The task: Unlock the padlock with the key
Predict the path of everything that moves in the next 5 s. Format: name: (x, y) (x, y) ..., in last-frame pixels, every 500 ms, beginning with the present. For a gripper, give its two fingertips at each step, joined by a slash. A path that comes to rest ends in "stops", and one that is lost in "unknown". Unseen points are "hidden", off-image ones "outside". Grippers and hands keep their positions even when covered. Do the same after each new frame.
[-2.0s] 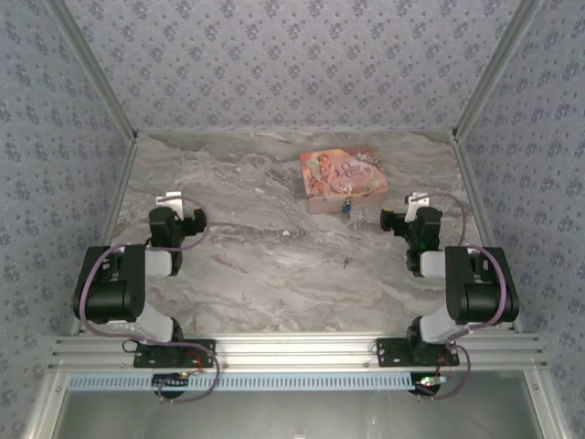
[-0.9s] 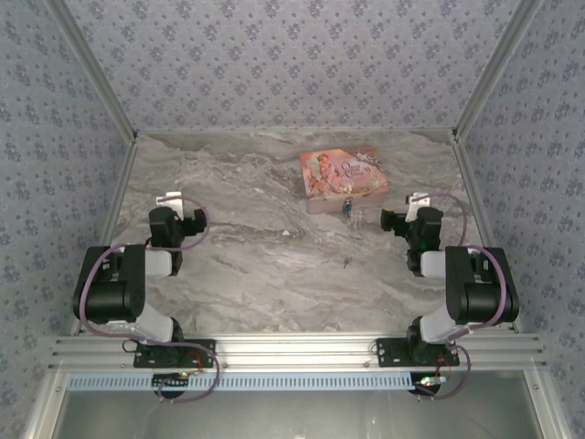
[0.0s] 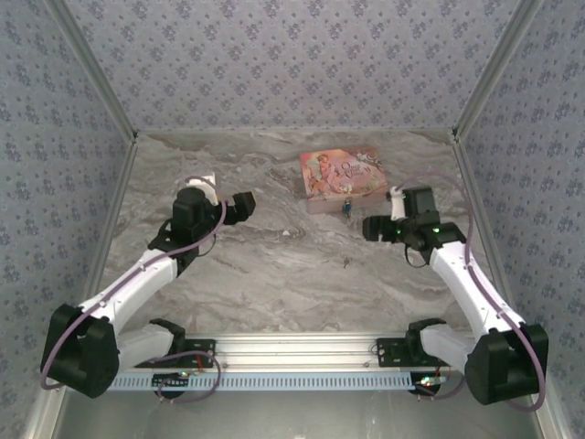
small metal key: (346, 262) (346, 262) (346, 262) (346, 262) (341, 251) (331, 233) (322, 215) (307, 206) (299, 205) (298, 205) hidden
robot's left gripper: (222, 197)/(249, 194) (232, 206)/(257, 200) (232, 207)/(257, 201) (230, 208)/(256, 201) (228, 209)/(254, 202) (239, 211)/(262, 201) (277, 211)/(284, 192) (297, 216)/(295, 199) (300, 213)/(298, 198) (300, 211)/(298, 200) (300, 209)/(299, 204)
robot's right gripper: (367, 226)/(395, 225) (345, 259)/(361, 256) (343, 258)/(354, 255) (345, 258)/(352, 257) (347, 262)/(348, 262) (346, 233)/(346, 233) (330, 200)/(331, 200) (309, 202)/(309, 202) (300, 202)/(300, 202) stops

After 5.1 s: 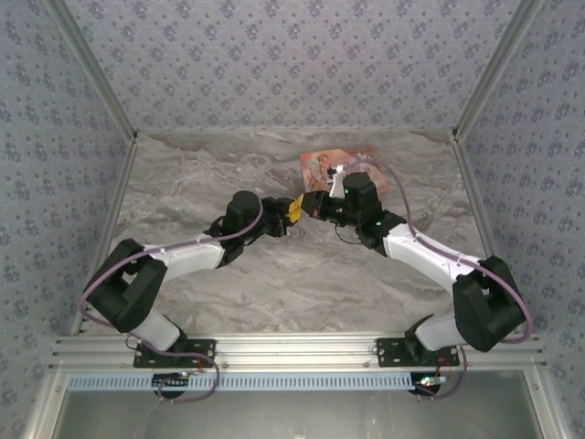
small metal key: hidden hidden (294, 185) (295, 171) (297, 170) (298, 171) (299, 172) (315, 188) (337, 211) (346, 218) (347, 217)
robot's left gripper: (300, 208)/(299, 204) (299, 205)/(299, 205) (289, 169)/(289, 169) (292, 158)/(292, 158) (294, 156)/(294, 156) (295, 156)/(296, 156) (295, 156)/(295, 156) (270, 165)/(291, 159) (282, 181)/(307, 171) (292, 201)/(315, 189) (282, 205)/(305, 193)
robot's right gripper: (299, 200)/(299, 200) (302, 203)/(302, 203) (316, 192)/(322, 194) (307, 182)/(309, 180) (297, 178)/(300, 177) (293, 176)/(294, 175) (293, 175)/(293, 175) (313, 190)/(313, 190) (341, 223)/(342, 223) (348, 225)/(348, 225) (349, 224)/(349, 224)

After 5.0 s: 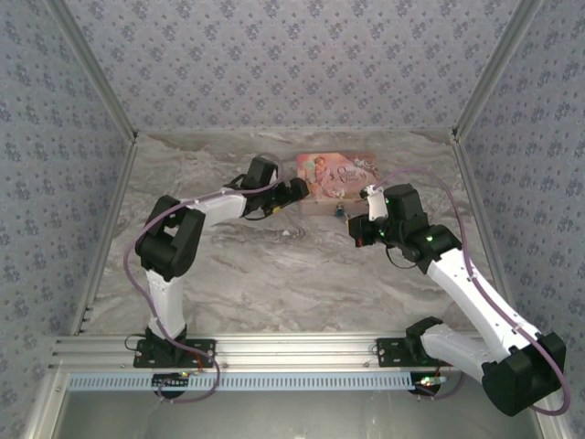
pink illustrated box: (337, 184) (316, 194) (313, 197) (312, 197) (313, 197) (312, 196) (312, 195) stops
small blue padlock: (340, 210) (303, 223) (300, 226) (300, 226) (300, 226) hidden hidden hidden hidden hidden hidden
small metal key: (347, 217) (342, 221) (334, 227) (333, 222) (330, 217) (330, 216) (329, 215) (328, 215) stops
robot's left gripper: (282, 205)/(304, 193) (253, 210)/(275, 196) (246, 208)/(269, 202) (268, 222)/(289, 227) (287, 226)/(303, 230) (292, 225)/(305, 229) (298, 227)/(308, 230) (299, 225)/(308, 227) (300, 223)/(308, 223) (299, 222)/(307, 221) (300, 221)/(305, 220)
robot's right gripper: (349, 224)/(349, 224) (344, 225)/(345, 225) (336, 233)/(336, 233) (334, 228)/(335, 228) (334, 222)/(334, 222) (333, 222)/(334, 222) (332, 222)/(333, 222) (330, 221)/(330, 221) stops

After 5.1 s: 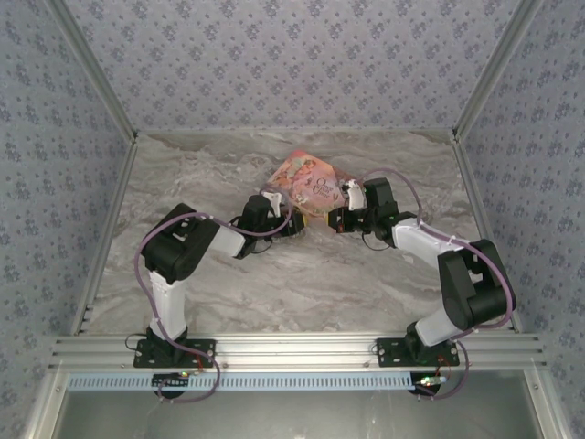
pink illustrated box: (313, 191) (315, 192) (321, 196) (325, 200) (324, 199) (323, 199) (322, 200) (321, 198) stops
small metal key: (324, 214) (326, 228) (319, 247) (318, 245) (321, 243) (321, 241) (318, 239) (316, 236) (314, 235) stops
robot's left gripper: (300, 221)/(305, 220) (299, 222)/(303, 220) (307, 229)/(311, 226) stops
robot's right gripper: (327, 219)/(327, 219) (329, 228)/(330, 228) (322, 250)/(323, 250) (320, 251)/(320, 251) (329, 243)/(330, 243) (323, 245)/(323, 244) (320, 243)/(320, 242) (318, 240)/(319, 240) stops

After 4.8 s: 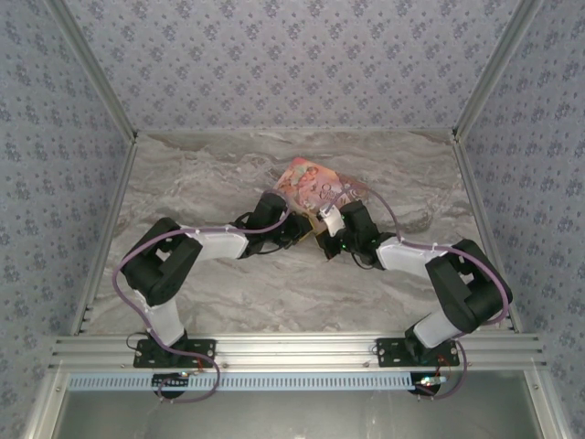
small metal key: (314, 233) (318, 228) (319, 225) (321, 222) (323, 222) (322, 231) (322, 236) (323, 235) (323, 234) (326, 232) (322, 235)
robot's left gripper: (310, 231)/(313, 228) (313, 227)/(315, 224) (315, 224)/(317, 222) (318, 222)/(320, 219) (319, 226)/(324, 220) (311, 243)/(320, 229) (303, 237)/(309, 225) (314, 236)/(318, 226) (320, 232)/(322, 226) (324, 230)/(325, 228) (318, 232)/(319, 230)
robot's right gripper: (317, 236)/(318, 236) (319, 231)/(319, 231) (319, 227)/(320, 227) (322, 222)/(322, 222) (321, 226)/(321, 225) (322, 237)/(322, 237) (322, 237)/(323, 237) (323, 237)/(323, 237) (323, 237)/(323, 237) (325, 233)/(329, 236) (328, 232)/(341, 223)

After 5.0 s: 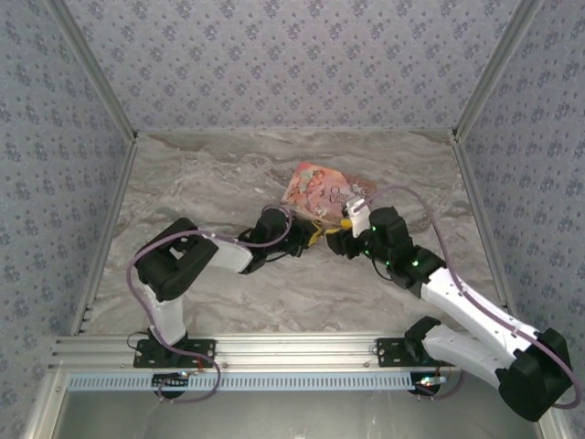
robot's left gripper: (318, 232)/(319, 230) (313, 233)/(313, 231) (313, 234)/(314, 232) (313, 233)/(314, 232) (313, 230)/(314, 228) (311, 228)/(312, 227) (297, 232)/(304, 214) (273, 221)/(286, 203) (265, 200)/(285, 183) (276, 198)/(299, 187) (282, 207)/(301, 198)
robot's right gripper: (328, 232)/(342, 223) (324, 255)/(329, 239) (316, 246)/(319, 237) (315, 238)/(316, 235) (315, 232)/(316, 232) (313, 232)/(314, 231) (322, 232)/(323, 232) (333, 238)/(333, 238) (343, 236)/(352, 245) (367, 216)/(386, 232) (354, 204)/(369, 216)

